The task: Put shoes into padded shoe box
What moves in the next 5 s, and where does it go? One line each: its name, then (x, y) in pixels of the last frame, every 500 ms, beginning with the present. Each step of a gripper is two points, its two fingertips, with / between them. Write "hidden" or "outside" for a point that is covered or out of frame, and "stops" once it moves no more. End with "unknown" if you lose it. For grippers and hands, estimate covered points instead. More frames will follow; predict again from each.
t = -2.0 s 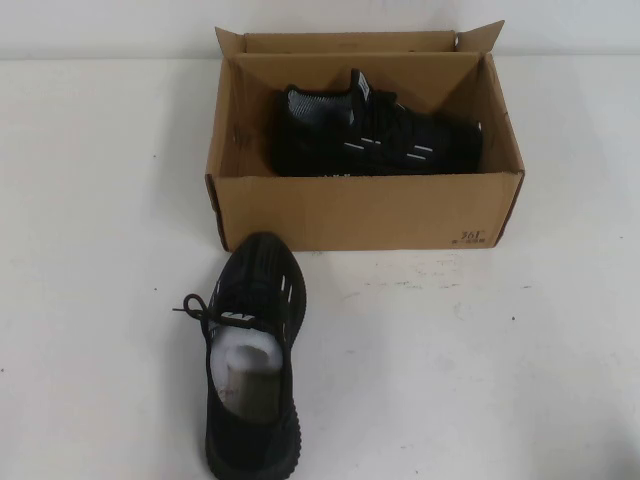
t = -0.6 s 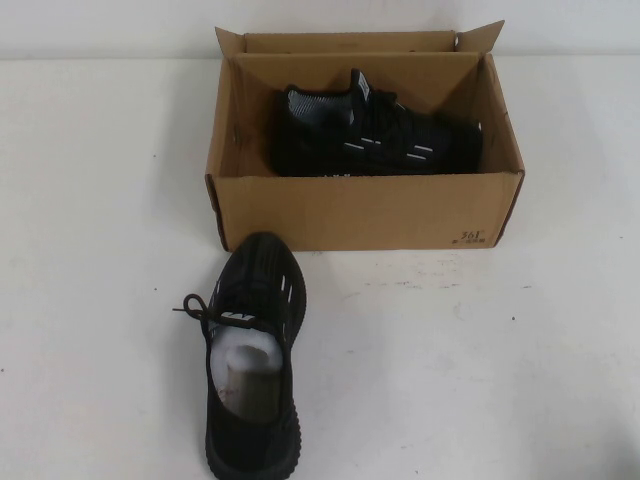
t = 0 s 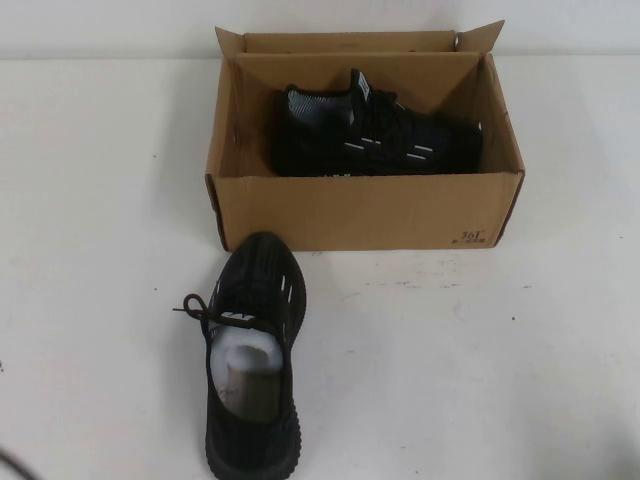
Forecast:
black sneaker with white stripes: (255, 358) (255, 358) (255, 358) (255, 358) (255, 358) (255, 358) (255, 358) (248, 356) (318, 253) (390, 138) (388, 80)
robot's left gripper: outside (87, 295)/(87, 295) (248, 344)/(248, 344) (242, 297)/(244, 341) (239, 276)/(239, 320) (262, 284)/(260, 326) (261, 298)/(260, 326) (252, 315)/(252, 317) (276, 233)/(276, 234) (358, 47)/(359, 47) (381, 26)/(382, 25)

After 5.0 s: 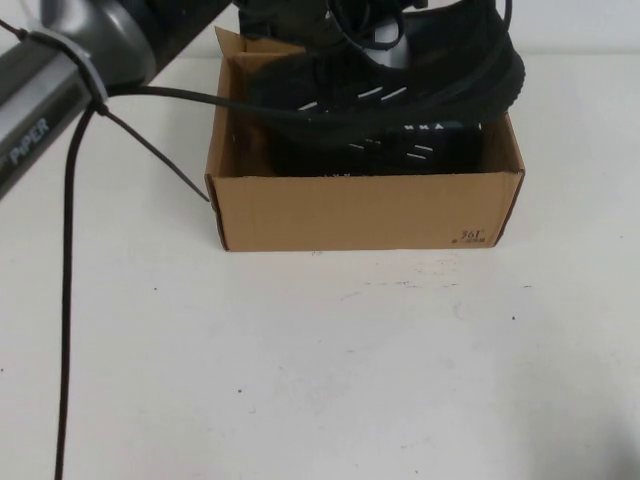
black sneaker with white stripes: (388, 80) (385, 106) (382, 129) (379, 147) (376, 160) (378, 167) stops
robot's left gripper: (381, 26)/(382, 25) (386, 71)/(387, 70) (385, 95)/(386, 94) (385, 115)/(386, 115) (386, 141)/(387, 141) (389, 138)/(393, 137) (374, 106)/(420, 96) (360, 106)/(406, 105) (267, 100)/(268, 101) outside outside

